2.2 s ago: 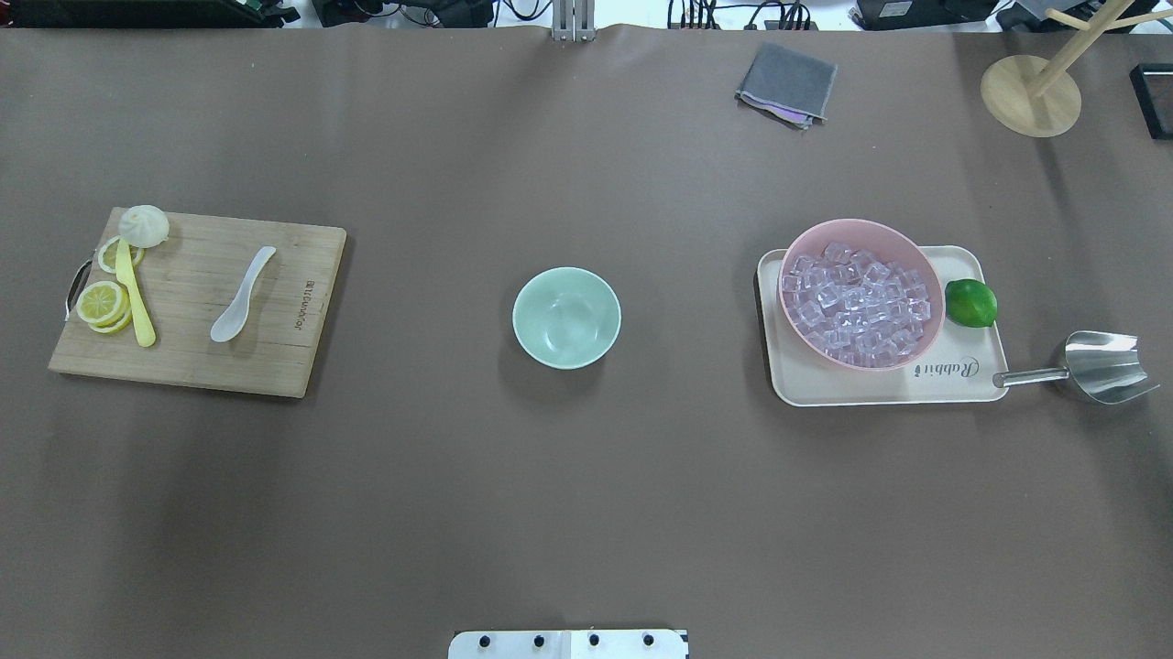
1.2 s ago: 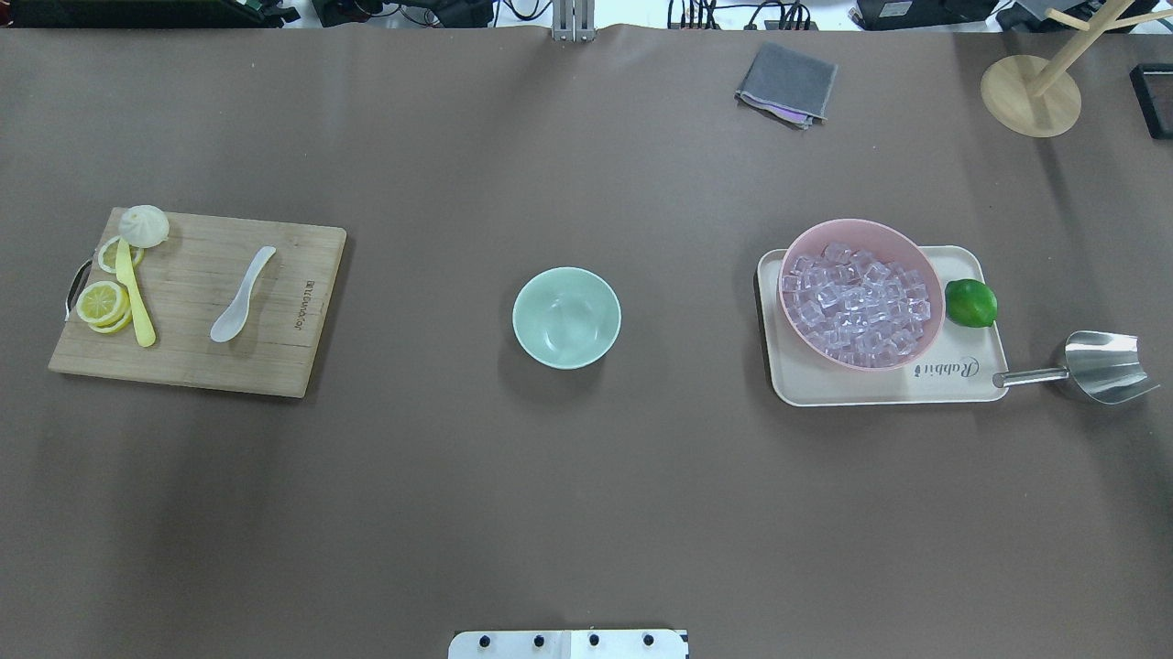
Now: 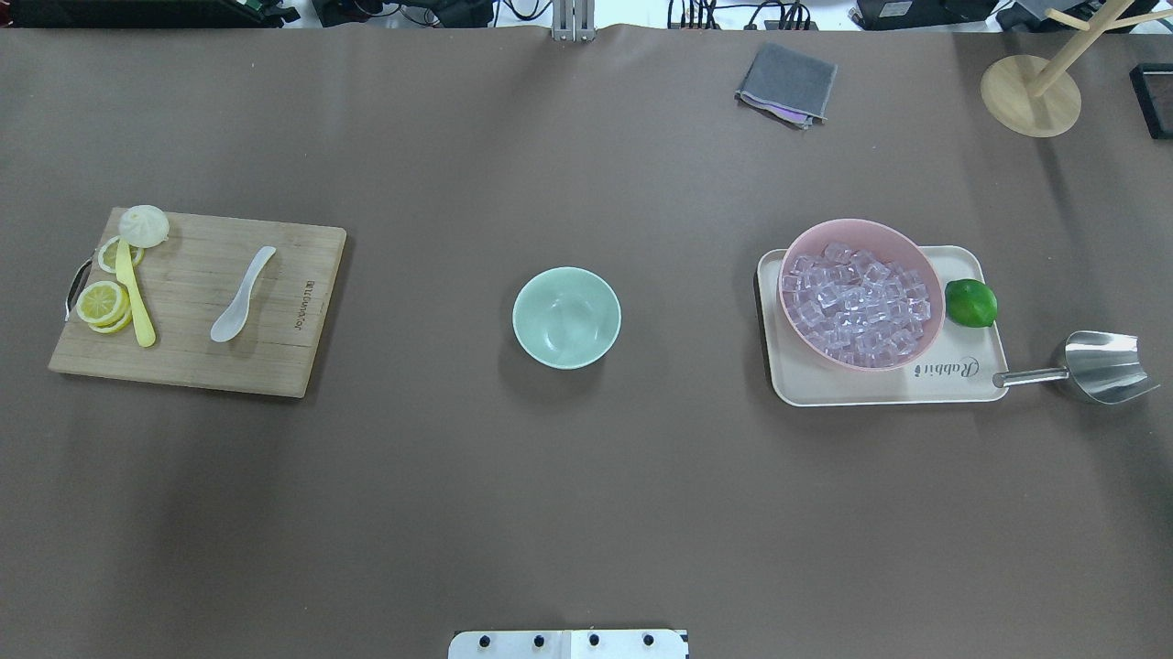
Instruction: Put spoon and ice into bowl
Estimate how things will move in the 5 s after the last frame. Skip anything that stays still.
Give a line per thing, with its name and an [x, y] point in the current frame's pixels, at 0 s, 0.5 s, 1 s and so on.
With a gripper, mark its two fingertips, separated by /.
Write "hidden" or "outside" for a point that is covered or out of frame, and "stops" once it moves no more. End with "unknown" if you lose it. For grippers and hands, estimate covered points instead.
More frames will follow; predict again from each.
white ceramic spoon: [242, 297] [242, 297] [242, 297] [242, 297] [242, 297] [242, 297] [242, 297] [241, 297] [244, 296] [261, 293] [271, 287]
robot's left gripper: outside outside outside [11, 234]/[74, 239] [114, 225]/[175, 233] [182, 245]/[236, 256] [218, 263]/[264, 275] [245, 272]/[260, 276] [249, 273]/[259, 276] [269, 263]/[279, 266] [281, 257]/[291, 259]
robot's right gripper: outside outside [1171, 284]/outside [1031, 264]/[1086, 248] [891, 262]/[948, 248] [844, 281]/[900, 264] [828, 287]/[885, 270] [824, 289]/[881, 273] [824, 289]/[881, 273] [819, 296]/[875, 280] [828, 308]/[873, 294]

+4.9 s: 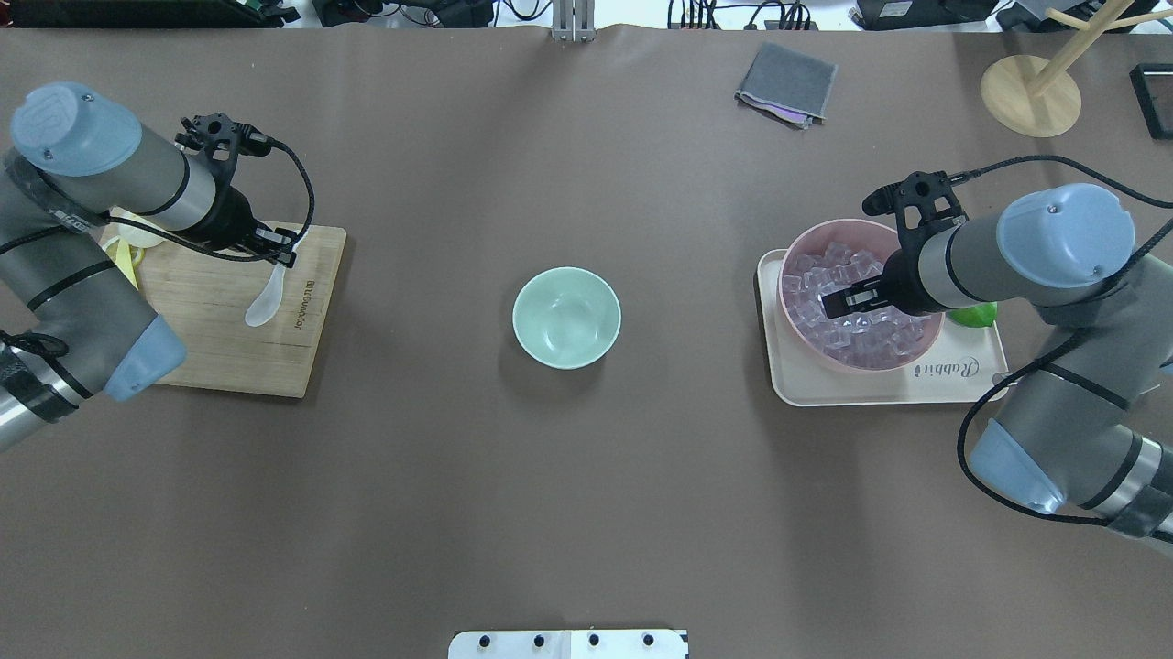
white ceramic spoon: [271, 287] [272, 287] [273, 287] [334, 271] [404, 262] [496, 276] [566, 294] stops
clear ice cube: hidden hidden [847, 308] [798, 282] [741, 267] [662, 287] [640, 298] [605, 303] [569, 308] [558, 317] [583, 341]
robot's left gripper: [280, 257]/[291, 259] [282, 256]/[292, 259] [283, 257]/[294, 259] [320, 245]/[330, 247] [402, 233]/[413, 233] [492, 244]/[504, 243] [561, 258]/[573, 256] [533, 251]/[572, 248] [378, 227]/[439, 228] [338, 228]/[397, 230] [310, 218]/[370, 220]
robot's right gripper: [826, 307]/[872, 292] [837, 309]/[867, 300] [842, 308]/[858, 303] [822, 291]/[839, 287] [734, 274]/[752, 272] [660, 297]/[679, 296] [651, 306]/[670, 304] [638, 313]/[657, 311] [583, 316]/[602, 315] [548, 306]/[598, 309] [608, 266]/[675, 273]

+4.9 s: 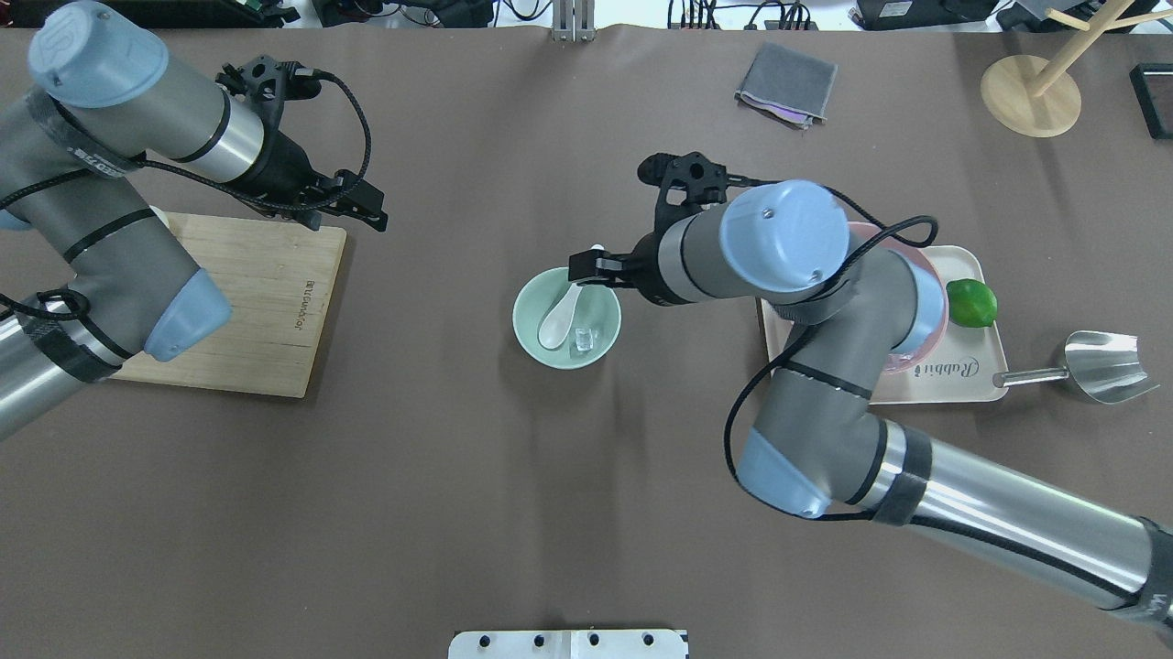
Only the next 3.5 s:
robot's left gripper: [321, 222]/[381, 223] [218, 196]/[276, 203] [53, 178]/[111, 193] outside outside outside outside outside
robot's right gripper: [582, 277]/[650, 284] [776, 206]/[839, 211] [1012, 205]/[1070, 194] outside outside outside outside outside

